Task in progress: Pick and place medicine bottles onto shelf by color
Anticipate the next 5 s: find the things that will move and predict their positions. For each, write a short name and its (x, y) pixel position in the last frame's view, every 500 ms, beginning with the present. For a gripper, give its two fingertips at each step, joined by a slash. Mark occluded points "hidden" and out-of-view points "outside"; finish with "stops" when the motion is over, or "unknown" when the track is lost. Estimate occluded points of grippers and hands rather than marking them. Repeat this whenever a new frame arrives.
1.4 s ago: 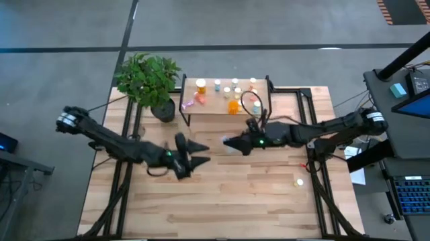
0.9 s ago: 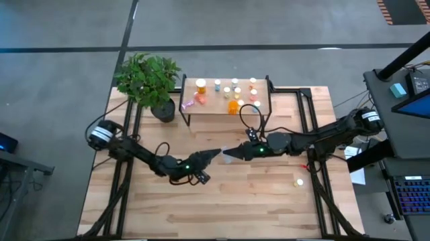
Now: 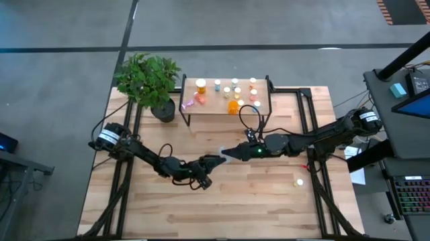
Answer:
pale blue medicine bottle: (224, 155) (233, 175) (241, 195) (248, 213) (252, 225) (253, 225) hidden hidden hidden hidden (239, 160)
robot's left gripper: (226, 159)/(226, 157) (226, 160)/(226, 158) (224, 157)/(225, 157) (212, 151)/(214, 154) (214, 164)/(216, 168) (212, 157)/(215, 162) (207, 157)/(210, 161) (205, 163)/(208, 167) (204, 165)/(207, 169) (206, 166)/(209, 171) (224, 154)/(226, 167)
robot's right gripper: (222, 152)/(223, 151) (222, 152)/(223, 152) (223, 153)/(223, 152) (248, 180)/(248, 180) (260, 212)/(260, 210) (261, 228)/(263, 217) (256, 227)/(259, 217) (256, 219)/(258, 213) (255, 204)/(256, 198) (237, 178)/(237, 172) (238, 163)/(238, 156)

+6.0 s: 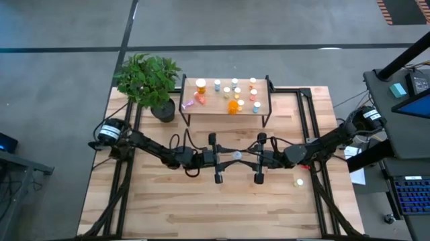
pale blue medicine bottle: (236, 156) (234, 149) (212, 108) (216, 106) (212, 96) stops
robot's left gripper: (239, 152)/(240, 158) (236, 146)/(238, 152) (212, 105)/(217, 108) (215, 101)/(220, 103) (211, 92)/(216, 94) (211, 92)/(216, 93) (210, 91)/(216, 93) (209, 91)/(218, 94) (209, 89)/(220, 95) (210, 116)/(218, 127) (197, 116)/(202, 124)
robot's right gripper: (237, 159)/(237, 152) (239, 160)/(240, 147) (249, 146)/(252, 134) stops

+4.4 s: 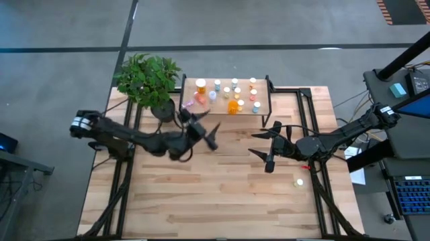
purple medicine bottle: (187, 104) (187, 104) hidden hidden hidden hidden hidden (221, 133) (233, 154) (236, 157) (240, 159)
robot's left gripper: (211, 108)/(221, 118) (198, 120)/(204, 129) (190, 100)/(196, 108) (187, 99)/(193, 107) (187, 99)/(193, 107) (189, 101)/(193, 106) (195, 103)/(196, 106) (229, 131)/(231, 135) (236, 154)/(237, 158) (241, 158)/(242, 162) (241, 157)/(242, 162)
robot's right gripper: (248, 149)/(251, 136) (249, 148)/(251, 136) (249, 149)/(251, 137) (249, 149)/(251, 137) (249, 149)/(251, 137) (249, 149)/(251, 137) (249, 149)/(251, 137) (245, 153)/(247, 141) (237, 164)/(237, 151) (237, 166)/(236, 154) (237, 162)/(236, 158)

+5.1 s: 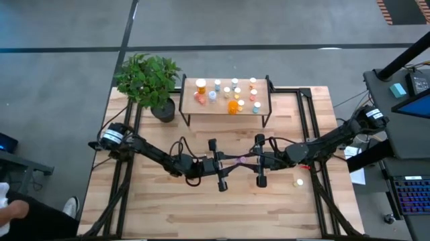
purple medicine bottle: (241, 160) (245, 157) (246, 158) (239, 156) (237, 157) (237, 157) (237, 155) (235, 152) (225, 148) (215, 144) (212, 141)
robot's left gripper: (241, 157)/(242, 162) (238, 157)/(241, 168) (239, 165)/(239, 176) (235, 155)/(238, 163) (238, 155)/(241, 164) (239, 158)/(240, 162) (239, 157)/(240, 161) (239, 152)/(240, 156) (232, 142)/(233, 146) (214, 138)/(216, 142) (213, 136)/(215, 140)
robot's right gripper: (237, 162)/(236, 158) (240, 158)/(240, 154) (245, 153)/(244, 153) (237, 155)/(236, 156) (235, 155)/(233, 156) (235, 154)/(233, 157) (235, 155)/(233, 158) (239, 153)/(238, 154) (248, 143)/(251, 138) (237, 145)/(238, 137) (216, 144)/(216, 135)

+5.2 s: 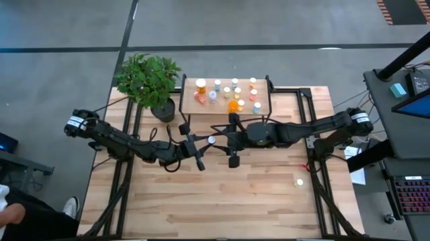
purple medicine bottle: (212, 141) (212, 141) (212, 141) (215, 132) (219, 115) (219, 104) stops
robot's left gripper: (213, 136)/(215, 140) (214, 136)/(215, 140) (214, 136)/(215, 140) (209, 130)/(214, 140) (195, 125)/(201, 136) (194, 125)/(200, 136) (194, 125)/(200, 136) (194, 125)/(200, 136) (196, 126)/(201, 137) (207, 128)/(212, 139) (200, 115)/(202, 126)
robot's right gripper: (211, 144)/(212, 135) (209, 142)/(209, 135) (209, 141)/(209, 136) (211, 138)/(211, 132) (217, 110)/(218, 105) (214, 105)/(216, 101) (214, 103)/(216, 99) (214, 105)/(217, 98) (230, 110)/(232, 103) (252, 144)/(252, 137) (256, 148)/(255, 141)

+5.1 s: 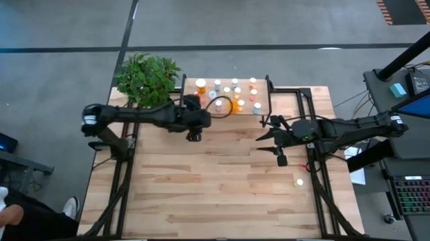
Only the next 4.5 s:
red medicine bottle: (200, 98) hidden hidden hidden hidden hidden hidden hidden hidden (228, 152)
robot's left gripper: (201, 111)/(201, 121) (201, 99)/(199, 109) (200, 93)/(199, 102) (202, 94)/(200, 103) (202, 97)/(201, 104) (201, 100)/(200, 105) (201, 101)/(200, 104) (210, 107)/(210, 110) (234, 144)/(235, 149) (225, 154)/(225, 159)
robot's right gripper: (256, 148)/(255, 141) (256, 148)/(255, 142) (256, 148)/(255, 142) (256, 148)/(255, 142) (256, 148)/(255, 142) (256, 148)/(255, 142) (256, 148)/(255, 142) (255, 148)/(255, 143) (245, 148)/(244, 143) (239, 152)/(238, 141)

